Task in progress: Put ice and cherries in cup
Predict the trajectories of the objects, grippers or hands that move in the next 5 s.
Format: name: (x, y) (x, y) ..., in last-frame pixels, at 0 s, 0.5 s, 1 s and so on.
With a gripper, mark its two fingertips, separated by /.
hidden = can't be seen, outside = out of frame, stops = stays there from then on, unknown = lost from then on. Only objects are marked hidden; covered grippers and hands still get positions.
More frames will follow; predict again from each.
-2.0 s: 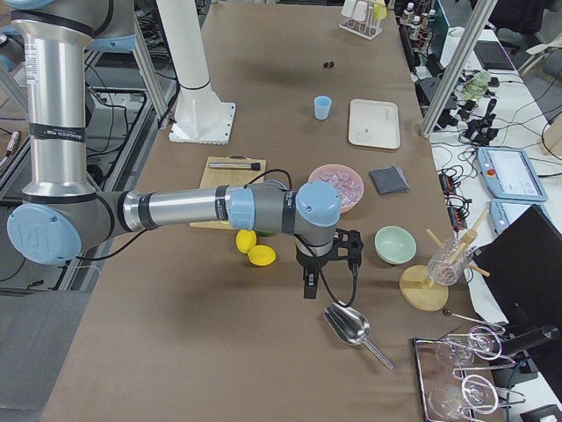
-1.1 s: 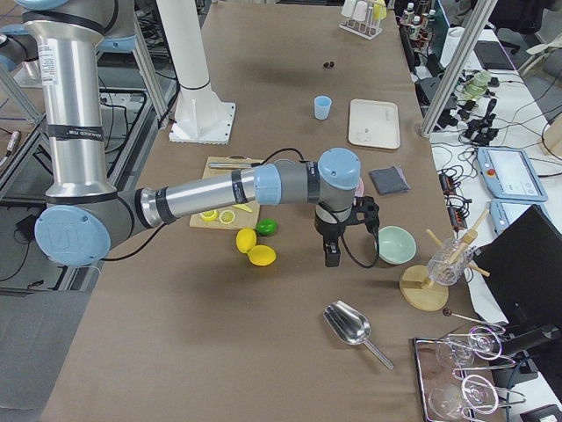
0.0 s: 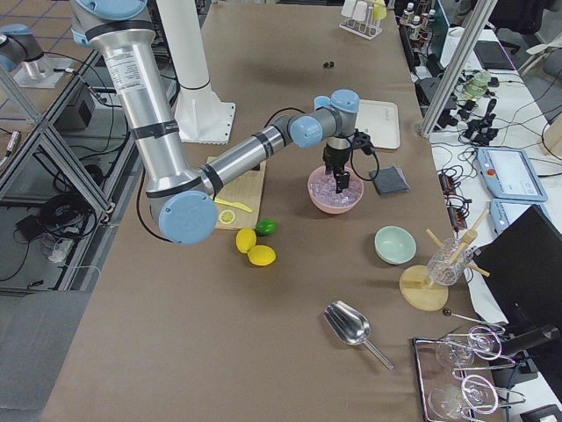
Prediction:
clear ice cube: (325, 192) (325, 192) (325, 192) (325, 192) (326, 187) (328, 178) (324, 142) (318, 100) hidden hidden hidden
robot's right gripper: (328, 175)/(338, 193) (328, 177)/(331, 192) (327, 177)/(327, 191) (324, 183)/(324, 193) (324, 187)/(324, 191) (327, 176)/(327, 180) (322, 133)/(322, 136) (317, 96)/(316, 99) (321, 88)/(319, 91) (321, 85)/(317, 95) (319, 123)/(318, 137)

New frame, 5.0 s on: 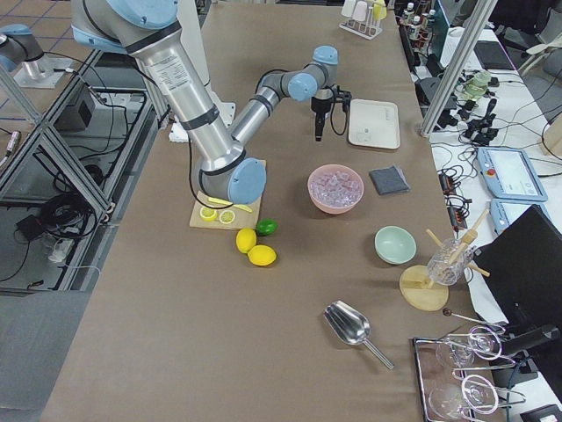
clear ice cube: (335, 186) (335, 186) (335, 186) (335, 186) (335, 186) (335, 186) (335, 186) (335, 185) (336, 180) (338, 176) (336, 162)
robot's right gripper: (320, 127)/(318, 142) (324, 162)/(327, 177) (328, 171)/(334, 186) (330, 175)/(335, 187) (326, 173)/(332, 184) (326, 176)/(332, 186) (326, 180)/(331, 187) (327, 180)/(331, 186) (330, 180)/(334, 187) (334, 179)/(336, 183) (330, 150)/(331, 154)

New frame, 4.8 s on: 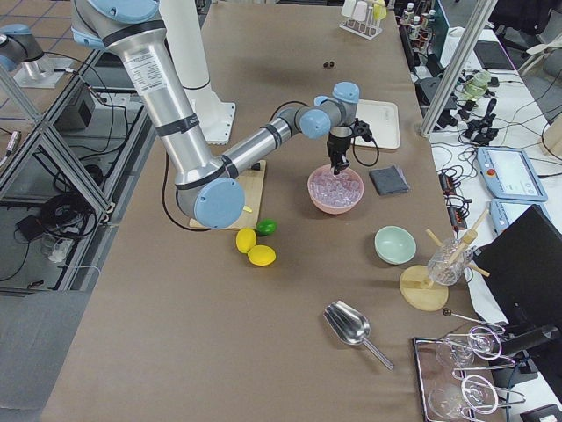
clear ice cube: (339, 173) (333, 148) (327, 123) (321, 98) hidden hidden hidden hidden hidden hidden hidden
robot's right gripper: (334, 169)/(336, 173) (323, 125)/(324, 128) (322, 96)/(321, 99) (322, 93)/(321, 96) (321, 96)/(319, 107) (319, 141)/(321, 154) (321, 172)/(327, 185) (326, 184)/(332, 196) (329, 188)/(334, 199) stops

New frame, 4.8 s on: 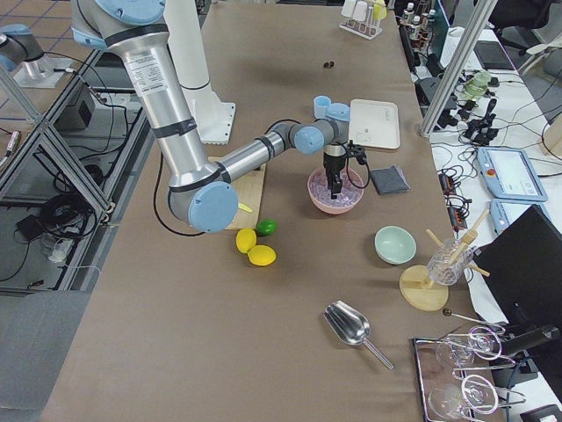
clear ice cube: (335, 197) (335, 183) (335, 169) (335, 156) (326, 122) (318, 92) hidden hidden hidden hidden hidden
robot's left gripper: outside outside outside outside outside outside outside outside outside outside/(332, 3) (343, 16)/(339, 24)
robot's right gripper: (330, 189)/(334, 198) (331, 191)/(334, 198) (335, 188)/(336, 191) (331, 153)/(332, 157) (321, 100)/(321, 103) (318, 90)/(318, 93) (319, 88)/(317, 92) (322, 82)/(319, 95) (339, 118)/(340, 135) (351, 177)/(354, 202) (331, 223)/(334, 254)

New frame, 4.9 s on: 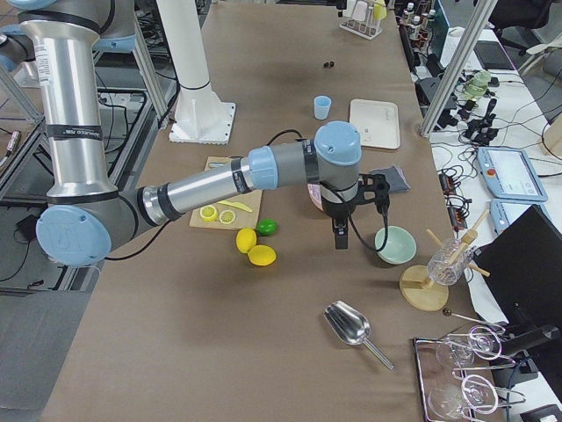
robot's left gripper: (343, 12)/(339, 19) (343, 28)/(339, 36) (341, 44)/(339, 53) (335, 58)/(334, 67) (331, 60)/(331, 66) (328, 65)/(328, 67) (340, 66)/(341, 68) (335, 80)/(337, 82) (325, 87)/(327, 90) (326, 70)/(331, 77) (343, 23)/(346, 29)
robot's right gripper: (337, 216)/(340, 246) (314, 246)/(313, 277) (309, 253)/(308, 285) (304, 258)/(305, 289) (302, 260)/(303, 292) (298, 265)/(297, 298) stops

